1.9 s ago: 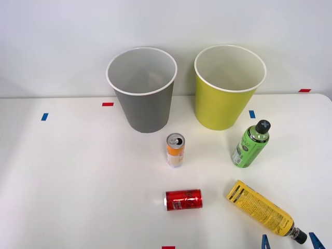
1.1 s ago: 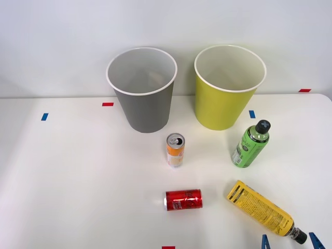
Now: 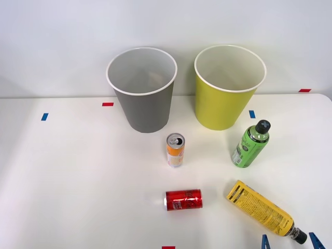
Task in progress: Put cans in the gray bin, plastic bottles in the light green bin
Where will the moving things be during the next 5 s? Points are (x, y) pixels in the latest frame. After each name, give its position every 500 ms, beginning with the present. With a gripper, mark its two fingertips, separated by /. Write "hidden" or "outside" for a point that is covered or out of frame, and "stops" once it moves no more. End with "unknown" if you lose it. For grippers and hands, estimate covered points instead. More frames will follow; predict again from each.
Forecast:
robot's right gripper: (267, 238)/(310, 236) (267, 238)/(310, 236) (265, 241)/(307, 239) (260, 221)/(303, 212) (254, 207)/(294, 193) (242, 202)/(277, 182) (243, 201)/(276, 180) (252, 207)/(278, 179) (241, 212)/(265, 182) (239, 208)/(262, 180) (235, 204)/(256, 178)

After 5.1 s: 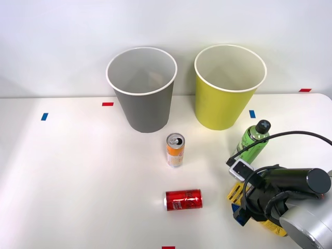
yellow plastic bottle: (265, 211) (265, 211) (265, 206) (263, 205) (251, 189) (228, 157) (225, 117) (229, 75) (233, 32) (240, 22) (233, 24)
robot's right gripper: (235, 204)/(256, 178) (238, 205)/(258, 180) (245, 194)/(250, 188) (249, 191)/(251, 189) (232, 174)/(233, 173) (214, 141)/(215, 140) (218, 99)/(219, 99) (225, 50)/(226, 50) (237, 6)/(238, 6) outside (237, 0)/(242, 0)

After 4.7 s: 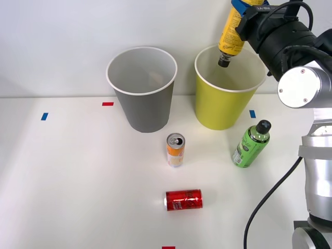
yellow plastic bottle: (238, 22) (229, 30) (231, 89) (229, 90) (226, 91) stops
robot's right gripper: outside outside/(247, 0) outside (238, 16)/(274, 17) (262, 65)/(300, 63) (280, 109)/(325, 107) (265, 165)/(310, 161) (258, 186)/(302, 181) (257, 196)/(301, 190) (253, 205)/(291, 201) (254, 225)/(290, 220)

